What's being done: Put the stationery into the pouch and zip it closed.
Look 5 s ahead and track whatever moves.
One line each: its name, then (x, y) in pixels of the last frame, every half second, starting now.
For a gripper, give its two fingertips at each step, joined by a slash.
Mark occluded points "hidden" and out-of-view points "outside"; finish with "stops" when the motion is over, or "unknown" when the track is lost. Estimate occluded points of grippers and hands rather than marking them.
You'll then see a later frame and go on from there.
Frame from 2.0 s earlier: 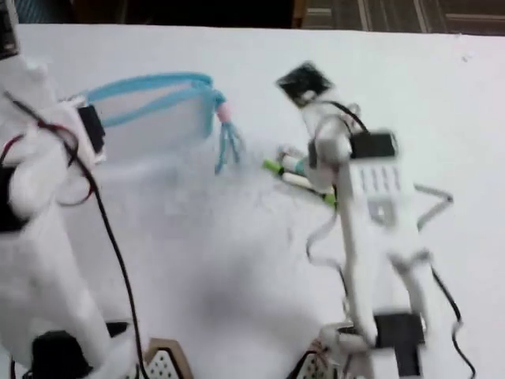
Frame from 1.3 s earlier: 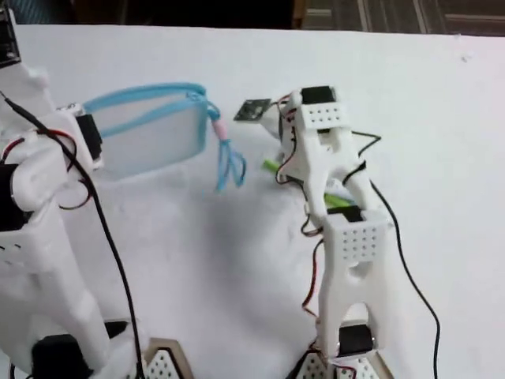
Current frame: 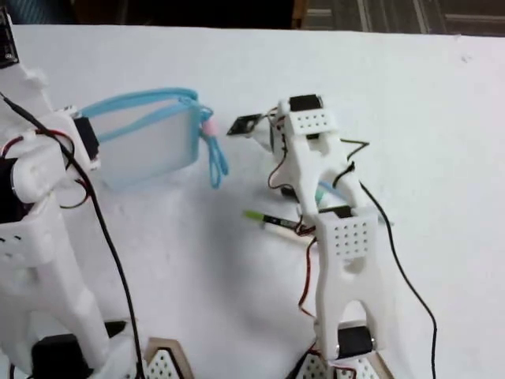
translucent pouch with blue zipper: (140, 138) (140, 138) (140, 138) (140, 138) (140, 138) (141, 142) (142, 144) (144, 154) (136, 153) stops
green and white glue stick: (302, 186) hidden hidden hidden (197, 78) (141, 77) (148, 94) hidden (163, 173) stops
left gripper: (95, 142)/(89, 138) (95, 142)/(89, 138) (95, 142)/(89, 138) (96, 142)/(89, 139) (96, 143)/(90, 139) (96, 143)/(90, 139) (97, 144)/(91, 140) (100, 151)/(94, 147) (87, 152)/(80, 148) stops
right gripper: (290, 193)/(303, 177) (291, 186)/(304, 170) (296, 193)/(312, 182) (266, 154)/(289, 148) (181, 78)/(211, 76) (125, 79)/(154, 76) (133, 95)/(160, 88) (126, 123)/(173, 107) (230, 139)/(276, 126) (267, 216)/(295, 194) (284, 244)/(299, 224)

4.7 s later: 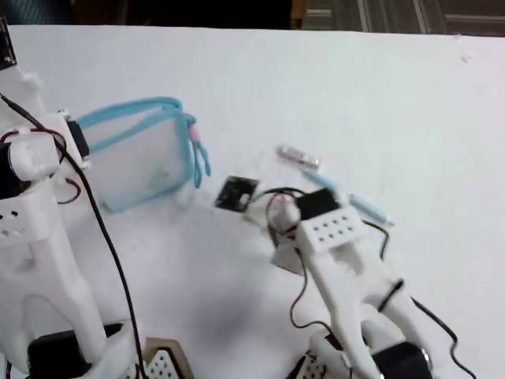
white pen: (315, 244) hidden hidden hidden (273, 120) (188, 69) (154, 84) (140, 111) hidden hidden hidden
right gripper: (282, 246)/(303, 221) (285, 242)/(297, 226) (285, 219)/(296, 206) (285, 196)/(295, 186) (273, 103)/(292, 102) (187, 33)/(212, 32) (143, 49)/(166, 44) (124, 78)/(151, 69) (164, 103)/(209, 88) (268, 196)/(291, 172) (268, 224)/(282, 204)

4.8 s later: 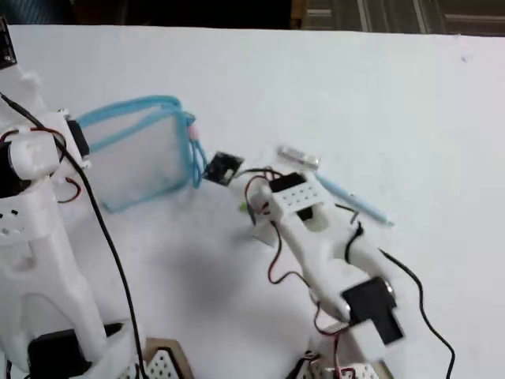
green and black highlighter: (290, 220) (290, 220) (280, 208) (254, 156) (182, 52) (143, 74) (123, 99) hidden (156, 163) stops
right gripper: (266, 227)/(284, 202) (271, 220)/(279, 208) (259, 203)/(267, 193) (236, 137)/(249, 132) (176, 27)/(195, 24) (135, 51)/(151, 48) (113, 92)/(140, 83) (190, 118)/(228, 101) (306, 142)/(332, 125) (317, 182)/(334, 162) (327, 188)/(339, 173)

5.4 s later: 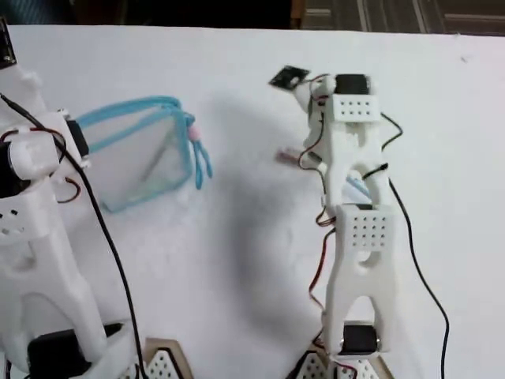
light blue mechanical pencil: (353, 183) hidden (208, 147) (181, 73) (144, 58) hidden (145, 169) stops
right gripper: (329, 173)/(336, 163) (321, 180)/(330, 171) (250, 134)/(261, 129) (186, 41)/(202, 40) (147, 18)/(163, 18) (133, 54)/(171, 47) (219, 81)/(259, 72) (281, 132)/(307, 115) (286, 163)/(301, 143) (287, 149)/(298, 134) (263, 171)/(277, 159)

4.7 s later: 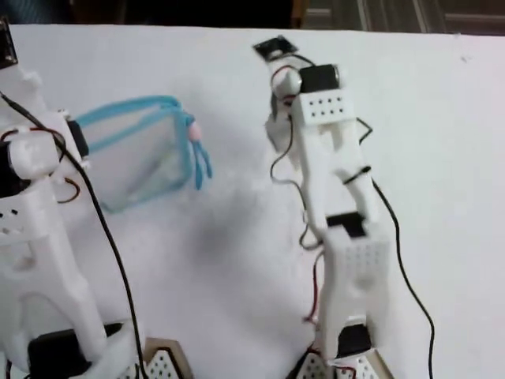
small pink and white eraser: hidden hidden hidden (118, 91) (118, 99) hidden hidden hidden hidden (112, 195) (112, 195)
left gripper: (87, 152)/(80, 148) (87, 152)/(80, 148) (87, 152)/(80, 148) (87, 152)/(80, 148) (87, 152)/(80, 148) (87, 152)/(80, 148) (87, 152)/(80, 148) (87, 152)/(80, 148) (87, 152)/(80, 148) (87, 152)/(80, 148) (94, 139)/(82, 136)
right gripper: (286, 139)/(297, 126) (249, 192)/(264, 182) (159, 125)/(179, 120) (105, 93)/(128, 89) (127, 115)/(152, 107) (183, 145)/(212, 135) (210, 166)/(239, 154) (193, 174)/(219, 161) (207, 149)/(223, 143) (223, 138)/(232, 133) (241, 120)/(251, 113)

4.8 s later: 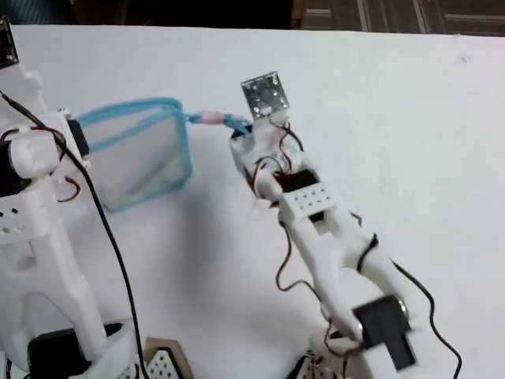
translucent pouch with blue zipper: (136, 153) (156, 156) (177, 158) (195, 160) (203, 157) (206, 153) (205, 138) (201, 132) (195, 156) (217, 175) (216, 173)
green and white glue stick: (163, 173) hidden hidden hidden hidden hidden hidden (222, 177) hidden hidden hidden
green and black highlighter: (151, 175) hidden hidden hidden hidden hidden hidden (208, 161) hidden hidden hidden
light blue mechanical pencil: (145, 169) hidden hidden hidden hidden hidden hidden (208, 153) hidden hidden hidden
small pink and white eraser: (112, 195) hidden hidden hidden hidden hidden hidden (172, 154) hidden hidden hidden
left gripper: (87, 152)/(80, 148) (104, 120)/(83, 119) (121, 88)/(86, 91) (133, 63)/(84, 68) (138, 81)/(85, 81) (195, 143)/(150, 132) (175, 126)/(135, 123) (160, 114)/(123, 116) (159, 118)/(122, 120) (150, 142)/(104, 141) (169, 198)/(121, 187)
right gripper: (237, 133)/(247, 127) (248, 101)/(258, 92) (259, 68)/(268, 56) (261, 36)/(271, 23) (246, 9)/(258, 5) (282, 3)/(295, 1) (263, 9)/(279, 3) (244, 11)/(262, 4) (223, 7)/(242, 4) (200, 24)/(216, 19) (182, 20)/(196, 16)

